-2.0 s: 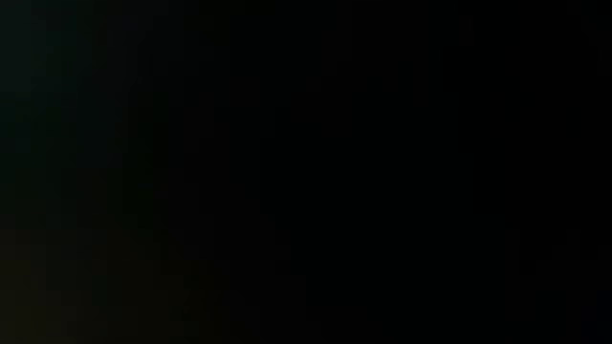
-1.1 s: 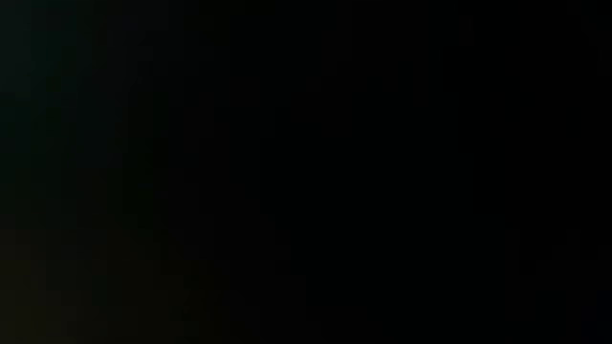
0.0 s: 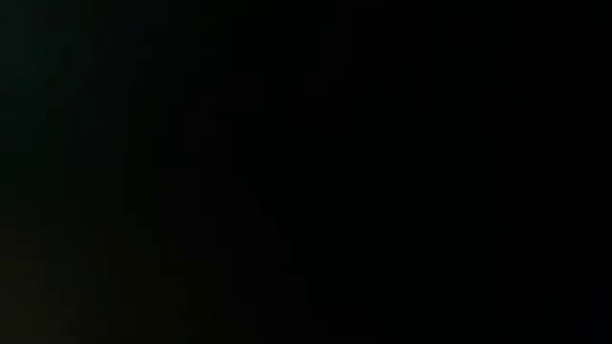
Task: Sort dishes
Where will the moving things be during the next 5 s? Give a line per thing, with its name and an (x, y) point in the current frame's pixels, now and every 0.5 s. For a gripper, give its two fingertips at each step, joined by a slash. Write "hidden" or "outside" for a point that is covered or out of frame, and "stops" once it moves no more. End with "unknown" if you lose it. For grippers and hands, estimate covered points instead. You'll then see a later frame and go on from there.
green plate: (363, 172) (316, 119) (354, 172) (367, 63) hidden hidden (399, 26) (381, 69) (366, 81) (359, 82) (353, 83)

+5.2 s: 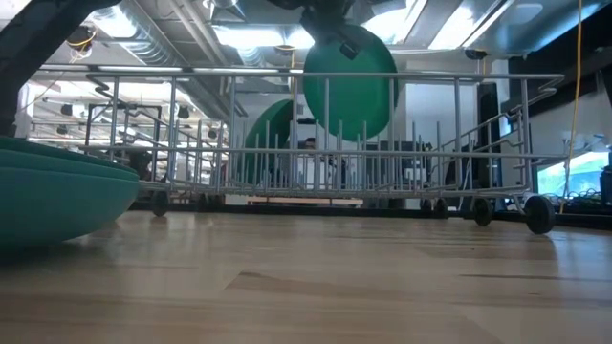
green plate: (350, 83) (354, 78) (358, 73) (361, 68) stops
left gripper: (334, 40)/(325, 35) (340, 34)/(333, 29) (344, 31)/(337, 24) (347, 27)/(340, 20) stops

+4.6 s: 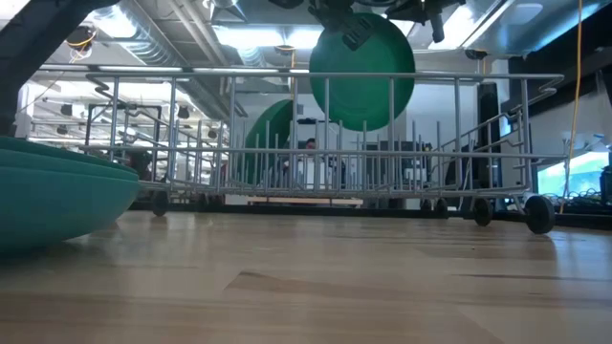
right gripper: (382, 19)/(381, 15) (385, 21)/(384, 17) (389, 23)/(387, 19) (391, 24)/(389, 20) (391, 24)/(389, 20) (391, 23)/(389, 19) (394, 23)/(392, 19) (397, 24)/(396, 20) (401, 24)/(399, 20) (404, 22)/(402, 18) (404, 22)/(403, 18)

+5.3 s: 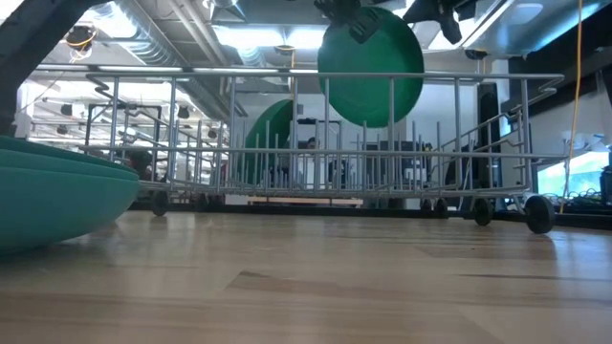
green plate: (370, 67) (371, 67) (374, 66) (378, 64) (383, 63) (383, 64) stops
left gripper: (353, 23)/(345, 17) (353, 23)/(346, 17) (355, 21)/(347, 16) (358, 18)/(350, 13) (361, 16)/(353, 11) (362, 14)/(355, 10) (363, 14)/(355, 9) (364, 14)/(356, 9) (366, 13)/(357, 8) (374, 13)/(360, 7) (380, 13)/(361, 6)

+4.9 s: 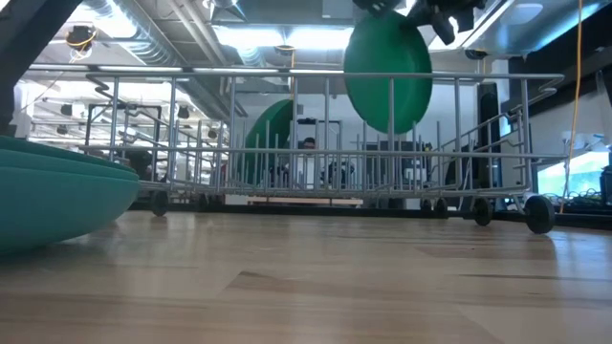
green plate: (387, 71) (379, 55) (372, 29) (373, 68) (347, 87) (333, 91) (337, 96) (339, 98) (334, 95) (329, 93) (335, 98)
right gripper: (401, 28)/(399, 25) (396, 7)/(394, 4) outside (389, 11)/(384, 8) (362, 33)/(355, 29) (353, 38)/(345, 34) (355, 44)/(347, 40) (356, 48)/(348, 44) (351, 43)/(343, 39) (347, 40)/(339, 37) (350, 49)/(342, 45)

